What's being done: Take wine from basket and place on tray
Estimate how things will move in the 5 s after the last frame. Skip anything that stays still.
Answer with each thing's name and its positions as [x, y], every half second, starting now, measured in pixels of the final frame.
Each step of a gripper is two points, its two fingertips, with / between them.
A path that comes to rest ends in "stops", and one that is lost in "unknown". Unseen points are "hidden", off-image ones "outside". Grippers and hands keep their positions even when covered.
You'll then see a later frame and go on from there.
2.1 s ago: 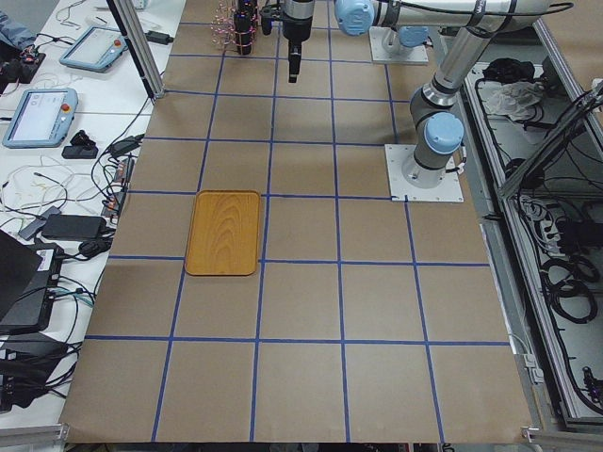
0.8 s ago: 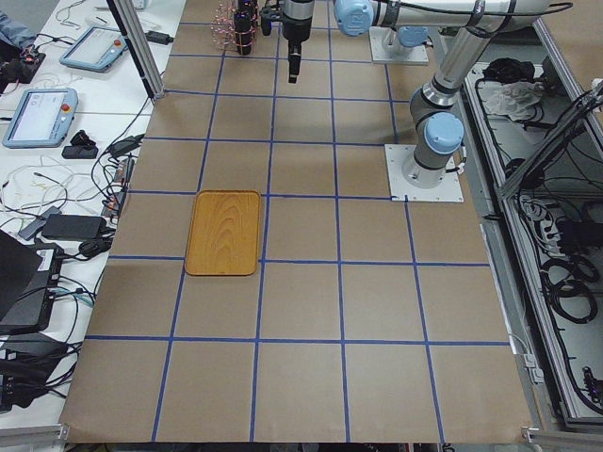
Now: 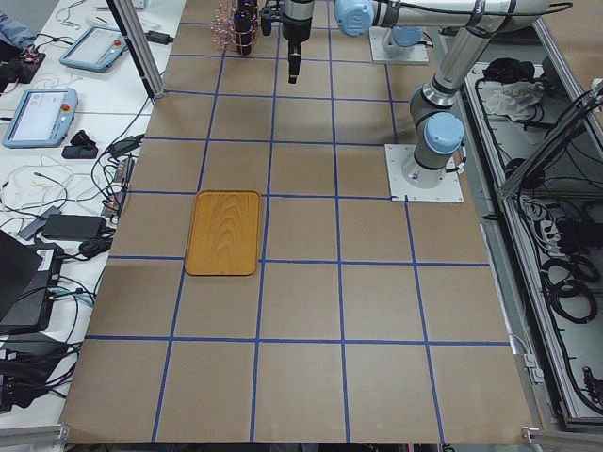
dark wine bottle: [245, 19] [245, 19] [245, 19] [245, 19] [245, 19] [245, 18] [245, 16] [245, 15] [246, 11] [246, 6] [253, 11]

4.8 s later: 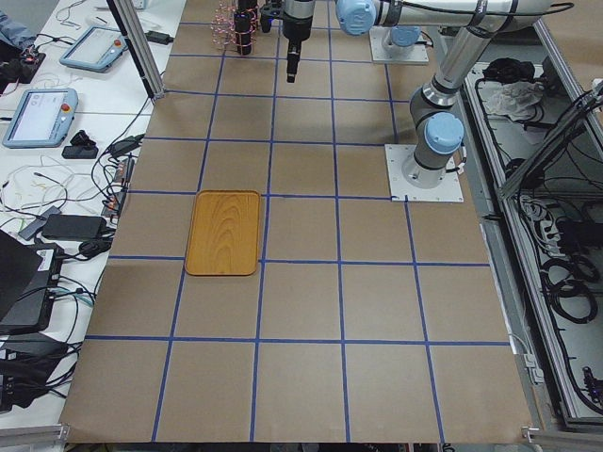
dark wine bottle: [247, 3] [261, 23] [276, 44] [284, 58] [290, 69] [295, 78] stops
robot's left gripper: [291, 82]/[293, 64] [286, 88]/[292, 70] [283, 97]/[290, 78] [280, 105]/[289, 85] [281, 105]/[290, 85] [281, 105]/[291, 84] [282, 105]/[291, 84] [282, 105]/[291, 84] [284, 103]/[290, 82] [290, 87]/[290, 65] [295, 64]/[293, 45]
robot's right gripper: outside outside [278, 10]/[279, 5] [283, 44]/[284, 39] [290, 53]/[291, 48] [293, 53]/[294, 48] [295, 56]/[296, 51] [294, 53]/[297, 41] [285, 31]/[288, 18] outside outside

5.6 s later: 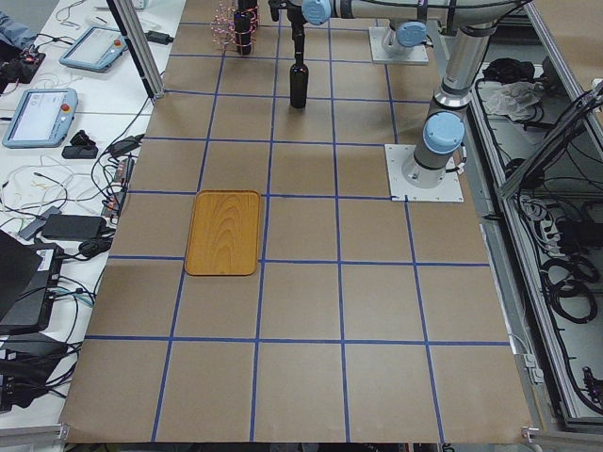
dark wine bottle: [299, 81] [299, 81] [299, 81] [299, 81] [292, 81] [283, 89] [270, 122] [253, 152] [233, 176] [214, 190] [216, 194]
robot's left gripper: [298, 58]/[296, 41] [302, 62]/[299, 46] [302, 63]/[300, 50] [302, 62]/[301, 56] [299, 58]/[299, 52] [286, 63]/[286, 57] [270, 94]/[270, 87] [262, 139]/[263, 131] [233, 156]/[235, 147] [214, 172]/[216, 163] [212, 180]/[214, 171]

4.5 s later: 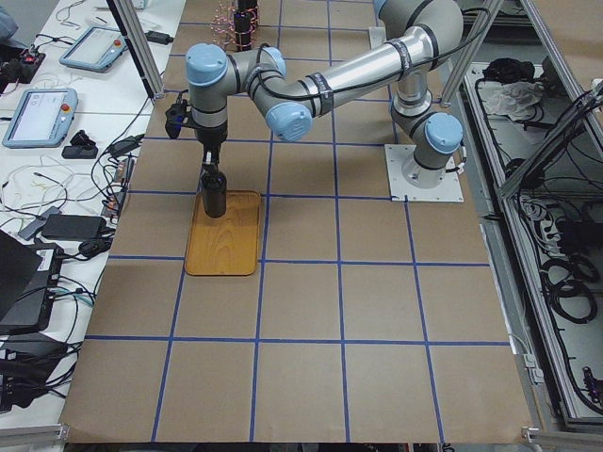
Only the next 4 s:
dark wine bottle: [214, 190] [216, 194] [217, 198] [219, 201] stops
robot's left gripper: [214, 172]/[216, 164] [212, 180]/[214, 171] [215, 183]/[216, 174] [217, 185]/[218, 176] [218, 187]/[220, 177] [218, 183]/[221, 160] [234, 129]/[236, 108] [261, 81]/[261, 63] [272, 70]/[272, 53]

